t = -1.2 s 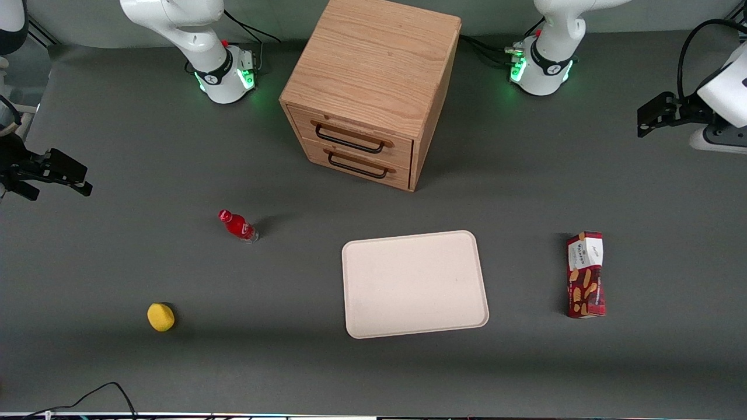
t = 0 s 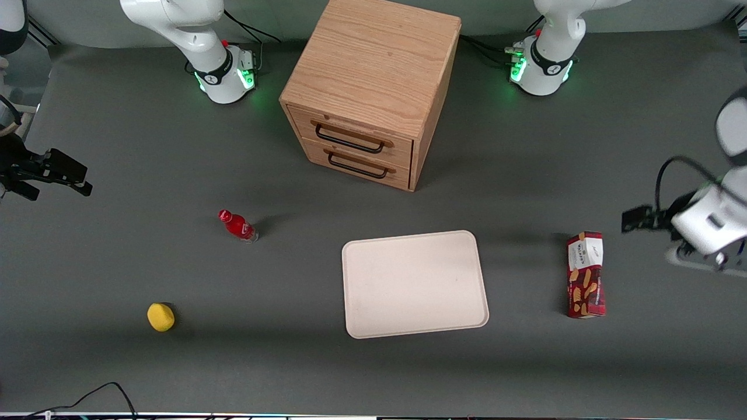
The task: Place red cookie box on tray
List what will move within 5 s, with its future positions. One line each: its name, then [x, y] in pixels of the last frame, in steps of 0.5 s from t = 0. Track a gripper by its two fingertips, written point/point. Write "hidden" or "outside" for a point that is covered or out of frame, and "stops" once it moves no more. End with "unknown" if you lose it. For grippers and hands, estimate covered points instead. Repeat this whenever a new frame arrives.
red cookie box: [586, 274] [586, 274] [586, 274] [590, 276] [573, 272] [523, 266] [490, 265] [471, 266] stops
right gripper: [622, 213]/[622, 231] [586, 263]/[605, 266] [573, 279]/[602, 278] [576, 282]/[607, 282] [559, 279]/[590, 277] [508, 276]/[539, 272] [475, 276]/[505, 271] [456, 277]/[486, 272] [455, 277]/[490, 273] [510, 232]/[534, 236] [565, 187]/[578, 200]

